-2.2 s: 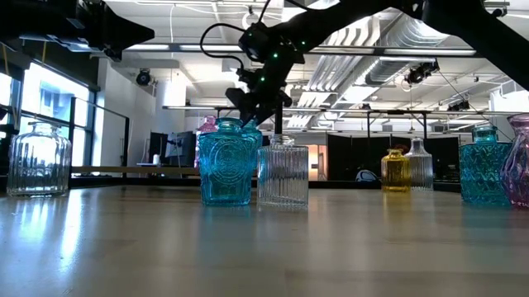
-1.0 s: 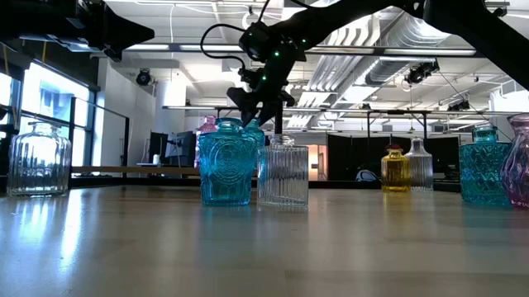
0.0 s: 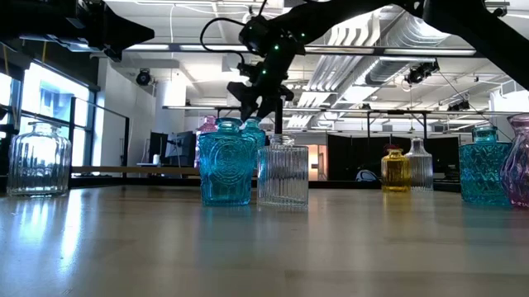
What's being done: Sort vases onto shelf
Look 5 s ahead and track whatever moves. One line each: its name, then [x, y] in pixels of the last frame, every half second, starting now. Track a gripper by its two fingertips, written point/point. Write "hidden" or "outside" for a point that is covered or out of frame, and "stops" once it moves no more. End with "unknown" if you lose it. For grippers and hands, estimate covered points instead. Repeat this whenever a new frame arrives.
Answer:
robot's left gripper: [156, 35]/[156, 35] [163, 53]/[163, 53] [181, 106]/[181, 106] [190, 134]/[190, 134] [204, 141]/[204, 141] [200, 140]/[200, 140] [189, 143]/[189, 143] [196, 148]/[196, 148] [200, 145]/[200, 145] [206, 125]/[206, 125] [218, 104]/[218, 104]
robot's right gripper: [243, 120]/[256, 119] [242, 88]/[253, 87] [258, 59]/[259, 59] [265, 54]/[265, 54] [269, 47]/[269, 47] [269, 48]/[269, 48] [269, 48]/[269, 48] [269, 48]/[269, 48] [269, 47]/[269, 47] [263, 36]/[263, 36] [283, 62]/[283, 62]

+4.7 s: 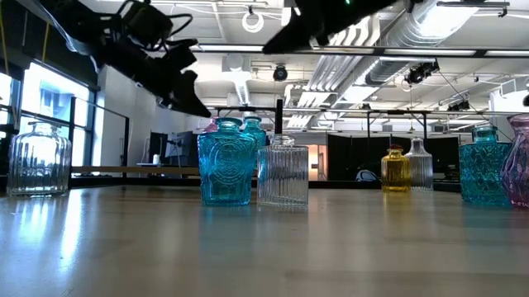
clear ribbed glass vase: [418, 165] [418, 165] [418, 165] [418, 165] [418, 165] [418, 165] [419, 165] [421, 165] [423, 165] [426, 164] [408, 148]
robot's left gripper: [210, 115]/[210, 115] [210, 100]/[210, 100] [186, 77]/[186, 77] [179, 74]/[179, 74] stops
robot's right gripper: [264, 52]/[264, 52] [296, 40]/[296, 40] [350, 19]/[350, 19] [354, 83]/[359, 84] [390, 122]/[408, 121] [407, 129]/[428, 126] [406, 139]/[426, 136] [406, 149]/[427, 145] [407, 153]/[426, 148] [412, 151]/[420, 149] [411, 144]/[419, 142]

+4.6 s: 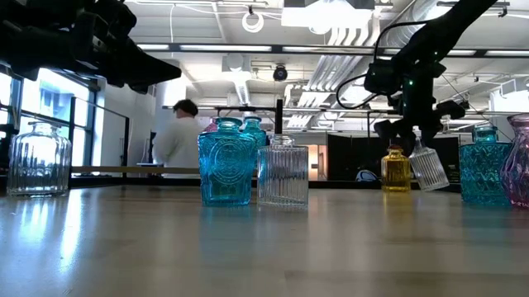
clear ribbed glass vase: [427, 164] [401, 143] [376, 121] [350, 100] [266, 83] [207, 99] [199, 143] [205, 156] [209, 158] stops
robot's left gripper: [181, 72]/[181, 72] [181, 72]/[181, 72] [181, 72]/[181, 72] [181, 72]/[181, 72] [181, 73]/[181, 73] [180, 79]/[180, 79] [180, 79]/[180, 79] [180, 78]/[180, 78] [180, 79]/[180, 79] [179, 89]/[178, 88] [191, 117]/[190, 111]
robot's right gripper: [412, 151]/[420, 149] [411, 140]/[419, 138] [415, 118]/[422, 118] [344, 70]/[349, 75] [265, 29]/[268, 36] [198, 63]/[203, 68] [196, 109]/[201, 112] [197, 121]/[204, 124] [192, 108]/[205, 114] [234, 95]/[241, 95] [259, 67]/[259, 68]

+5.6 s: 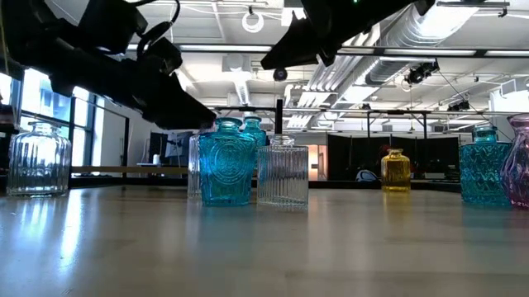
clear ribbed glass vase: [209, 158] [209, 158] [200, 134] [169, 123] [173, 134] [174, 142] [177, 142] stops
robot's left gripper: [214, 126]/[215, 119] [219, 123]/[220, 119] [208, 99]/[210, 95] [173, 95]/[179, 94] [175, 108]/[181, 108] [176, 119]/[183, 119] [182, 120]/[188, 120] [180, 123]/[187, 123] [180, 124]/[190, 123] [179, 113]/[190, 113] [171, 98]/[181, 98]

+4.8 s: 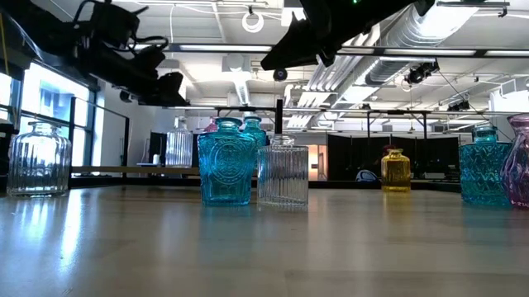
robot's left gripper: [176, 104]/[186, 104] [163, 92]/[168, 91] [142, 76]/[133, 70] [116, 71]/[104, 66] [117, 97]/[104, 95] [127, 79]/[116, 75] [127, 89]/[116, 85] [127, 87]/[116, 84] stops
robot's right gripper: [262, 65]/[262, 65] [265, 67]/[265, 67] [323, 6]/[323, 6] outside outside outside outside outside outside outside outside

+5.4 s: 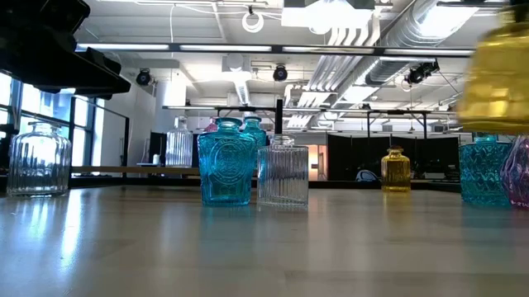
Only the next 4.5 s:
tapered yellow glass vase: [504, 74] [334, 107] [288, 131] [287, 141] [286, 151] [285, 152] [286, 152] [286, 152] [287, 152] [282, 152]
robot's left gripper: [127, 85]/[115, 81] [127, 85]/[115, 81] [123, 84]/[111, 80] [124, 82]/[112, 76] [121, 81]/[109, 75] [121, 78]/[108, 72] [122, 76]/[109, 70] [128, 57]/[124, 55] [159, 50]/[152, 45] [187, 80]/[165, 63]
robot's right gripper: [520, 26]/[520, 26] [349, 62]/[349, 62] [302, 83]/[302, 83] [303, 95]/[303, 95] [295, 98]/[295, 100] [291, 96]/[291, 105] [288, 41]/[287, 51] [320, 52]/[319, 52] [351, 73]/[351, 73] [337, 145]/[337, 145]

